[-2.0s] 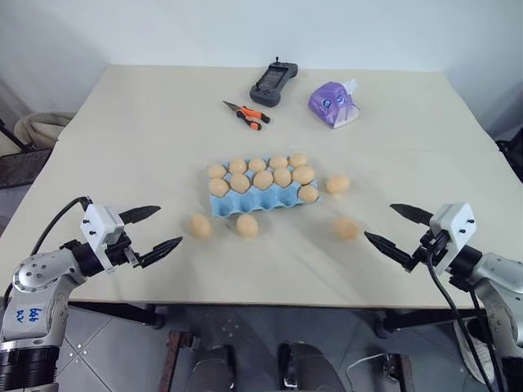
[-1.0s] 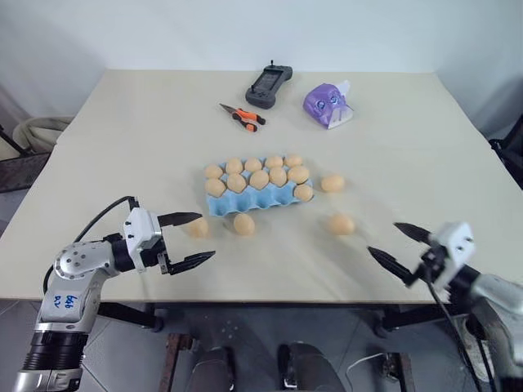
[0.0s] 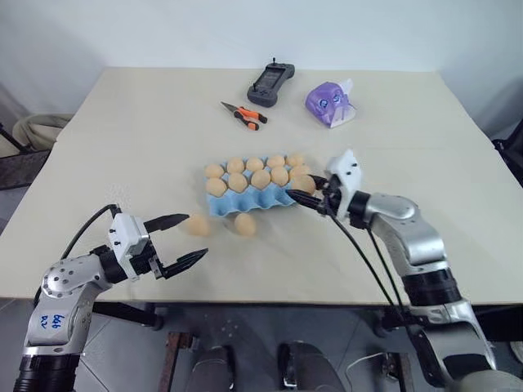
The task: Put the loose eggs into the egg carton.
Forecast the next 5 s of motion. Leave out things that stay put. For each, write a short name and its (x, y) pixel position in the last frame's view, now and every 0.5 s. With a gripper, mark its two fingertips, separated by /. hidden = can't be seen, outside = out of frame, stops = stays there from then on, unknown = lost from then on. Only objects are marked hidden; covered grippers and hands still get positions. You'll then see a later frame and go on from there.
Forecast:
brown egg: (303, 185) (286, 190) (286, 190) (285, 190) (288, 190) (285, 190) (281, 190) hidden (286, 190) stops
brown egg: hidden (337, 181) (335, 181) (334, 181) (337, 181) (318, 177) (285, 168) (263, 186) (264, 194) stops
left gripper: (190, 216)/(208, 249) (185, 216)/(207, 245) (192, 207)/(212, 237) (191, 203)/(212, 233) (187, 204)/(210, 233) (179, 206)/(203, 232) (170, 204)/(197, 229) (166, 206)/(193, 229) (164, 212)/(190, 235) (161, 222)/(184, 248) (193, 211)/(213, 237)
right gripper: (307, 175)/(285, 190) (286, 171)/(266, 195) (376, 201)/(350, 220) (383, 194)/(357, 212) (346, 174)/(326, 190) (322, 166)/(300, 183) (293, 157)/(271, 175) (274, 172)/(255, 192) (310, 178)/(292, 206) (375, 222)/(355, 252) (373, 221)/(352, 251)

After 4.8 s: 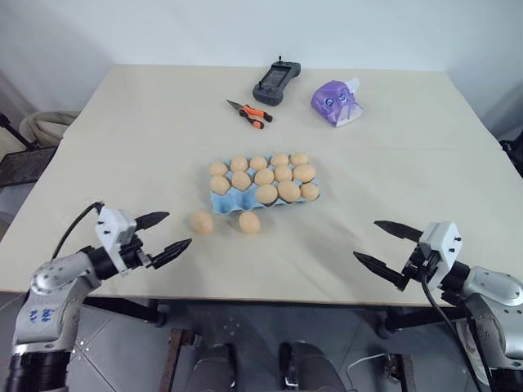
brown egg: (249, 222) (248, 222) (248, 223) (247, 226) (250, 226) (254, 225) (257, 227) (257, 229) stops
brown egg: (202, 223) (215, 224) hidden hidden hidden hidden hidden hidden hidden hidden hidden
left gripper: (170, 213)/(192, 238) (227, 208)/(245, 236) (250, 209)/(265, 232) (249, 212)/(258, 225) (250, 213)/(258, 224) (253, 214)/(265, 229) (256, 214)/(267, 230) (256, 213)/(269, 236) (257, 212)/(271, 242) (258, 217)/(265, 230) (255, 213)/(267, 240)
right gripper: (373, 222)/(353, 252) (371, 220)/(350, 250) (369, 219)/(346, 249) (366, 217)/(343, 246) (363, 216)/(340, 245) (361, 216)/(339, 245) (359, 216)/(337, 245) stops

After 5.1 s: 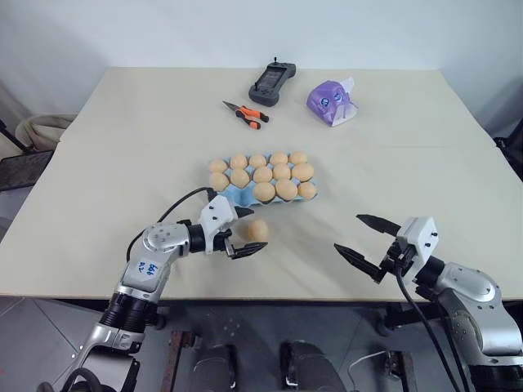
brown egg: (257, 231) (253, 228) (248, 225) (244, 179) (246, 193) (246, 193) (245, 193) (244, 193) (246, 193) (248, 193) (243, 193)
brown egg: hidden hidden hidden (222, 225) (222, 222) (217, 221) (220, 221) (226, 224) (221, 217) (227, 192) (221, 195)
left gripper: (254, 212)/(268, 243) (250, 212)/(263, 238) (246, 213)/(258, 234) (239, 167)/(255, 184) (230, 174)/(248, 199) (169, 227)/(187, 255) (203, 214)/(221, 241) (226, 214)/(242, 229) (217, 209)/(235, 221) (216, 187)/(233, 206) (180, 212)/(196, 242)
right gripper: (356, 216)/(333, 243) (355, 220)/(335, 250) (353, 224)/(337, 257) (351, 219)/(337, 255) (347, 223)/(331, 257) (347, 222)/(333, 258) (349, 223)/(334, 258) (350, 225)/(333, 258) (349, 225)/(331, 258) (350, 226)/(332, 259) (359, 224)/(343, 258)

